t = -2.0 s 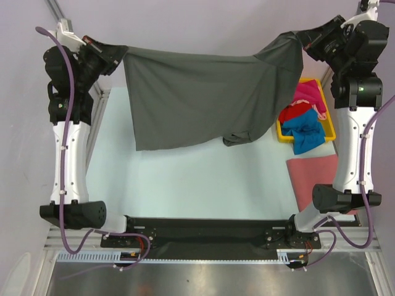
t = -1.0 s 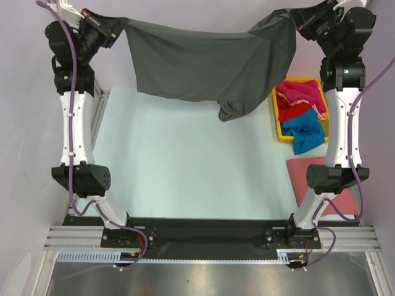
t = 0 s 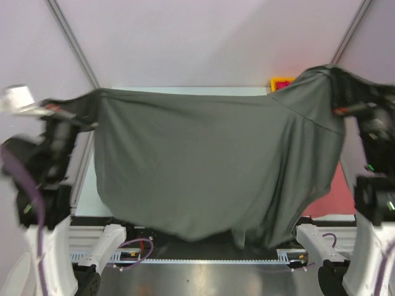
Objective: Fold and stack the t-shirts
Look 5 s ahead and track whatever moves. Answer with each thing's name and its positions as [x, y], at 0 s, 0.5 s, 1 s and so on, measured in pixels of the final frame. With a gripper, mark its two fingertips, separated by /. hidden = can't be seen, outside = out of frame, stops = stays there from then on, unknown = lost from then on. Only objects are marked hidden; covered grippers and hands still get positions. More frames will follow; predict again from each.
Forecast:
dark grey t-shirt: [216, 160] [215, 172] [214, 164] [213, 164] [213, 168] [212, 171] [212, 171] [212, 171] [212, 171] [212, 171] [206, 169]
robot's left gripper: [101, 87]/[101, 87] [147, 131]/[147, 131] [148, 116]/[148, 116] [151, 123]/[151, 123] [150, 135]/[150, 135] [150, 141]/[150, 141] [148, 146]/[148, 146] [136, 139]/[148, 132] [146, 140]/[155, 136] [150, 139]/[150, 139] [136, 138]/[144, 132]
robot's right gripper: [333, 64]/[333, 64] [265, 112]/[265, 112] [249, 102]/[249, 102] [263, 114]/[263, 114] [263, 133]/[263, 133] [264, 153]/[264, 153] [263, 163]/[263, 163] [261, 140]/[271, 147] [259, 136]/[271, 140] [260, 139]/[273, 142] [255, 136]/[267, 139]

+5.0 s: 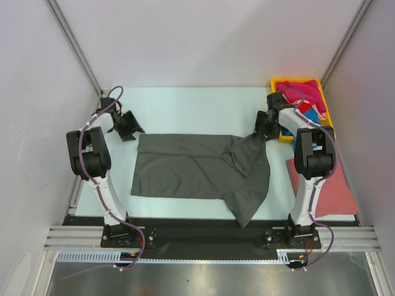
robot's left gripper: [136, 138]/[144, 132] [139, 149]/[146, 144] [139, 140]/[144, 136] [140, 141]/[144, 138] [141, 138]/[143, 136] [143, 137]/[143, 137] [143, 135]/[143, 135] [143, 134]/[143, 134] [143, 132]/[143, 132] [139, 134]/[145, 131] [142, 142]/[147, 139]
robot's right gripper: [255, 136]/[267, 139] [254, 134]/[264, 138] [253, 133]/[261, 136] [254, 134]/[259, 136] [254, 135]/[259, 137] [255, 141]/[261, 143] [256, 139]/[263, 141] [261, 138]/[261, 138] [264, 133]/[264, 133] [263, 133]/[265, 134] [255, 139]/[259, 140]

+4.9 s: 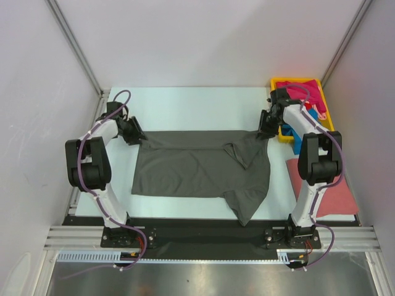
robot's left gripper: [142, 142]/[147, 139] [144, 143]/[145, 142] [140, 146]/[146, 143] [165, 137]/[169, 136] [165, 140]/[169, 139] [163, 141]/[168, 139] [163, 141]/[168, 139] [163, 142]/[167, 140] [163, 143]/[167, 141] [163, 144]/[167, 142] [163, 146]/[167, 144]
robot's right gripper: [257, 138]/[261, 139] [246, 159]/[250, 161] [234, 151]/[238, 152] [232, 151]/[236, 151] [233, 146]/[238, 146] [230, 146]/[233, 147] [227, 145]/[231, 146] [228, 146]/[232, 147] [227, 147]/[231, 147] [228, 148]/[228, 148] [220, 158]/[221, 159]

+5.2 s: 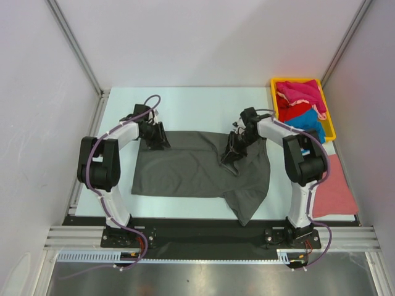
robot's left gripper: [165, 148]/[170, 146] [220, 147]/[225, 148] [215, 149]/[224, 153] [227, 155]/[231, 157] [222, 153]/[226, 156] [219, 152]/[224, 155] [216, 147]/[223, 152] [221, 151]/[225, 153] [222, 151]/[227, 153] [219, 151]/[225, 153] [220, 154]/[224, 154]
robot's right gripper: [222, 161]/[224, 162] [258, 146]/[262, 147] [261, 135]/[266, 137] [260, 134]/[265, 136] [260, 135]/[264, 137] [258, 135]/[263, 137] [261, 137]/[262, 138] [262, 130]/[267, 133] [237, 161]/[242, 162] [237, 168]/[242, 169] [240, 168]/[243, 169]

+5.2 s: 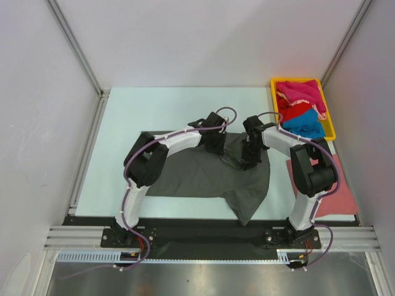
robot's left gripper: [219, 154]/[222, 154] [209, 160]/[214, 161] [215, 158]/[219, 159] [215, 159]/[224, 162] [211, 161]/[219, 164] [200, 167]/[204, 168] [200, 161]/[205, 162] [186, 162]/[198, 163] [189, 161]/[199, 163] stops
robot's right gripper: [242, 169]/[244, 169] [244, 172]/[247, 173] [244, 173]/[248, 173] [241, 173]/[245, 174] [241, 172]/[245, 173] [241, 172]/[245, 174] [238, 171]/[242, 172] [245, 151]/[251, 154] [250, 141]/[255, 144] [248, 145]/[253, 148] [256, 143]/[256, 143]

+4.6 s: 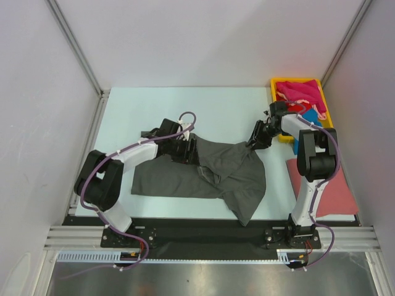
dark grey t-shirt: [203, 170] [204, 168] [206, 165] stops
robot's left gripper: [189, 163]/[199, 164] [188, 165]/[199, 167] [173, 150]/[183, 149] [154, 138]/[161, 133] [154, 138]/[159, 135] [155, 144]/[160, 140] [153, 146]/[157, 143] [150, 144]/[154, 142] [140, 133]/[145, 131] stops
robot's right gripper: [247, 146]/[252, 149] [260, 139]/[260, 139] [259, 132]/[265, 135] [258, 135]/[262, 137] [258, 135]/[262, 138] [258, 138]/[263, 140] [260, 138]/[260, 139] [261, 130]/[261, 130] stops

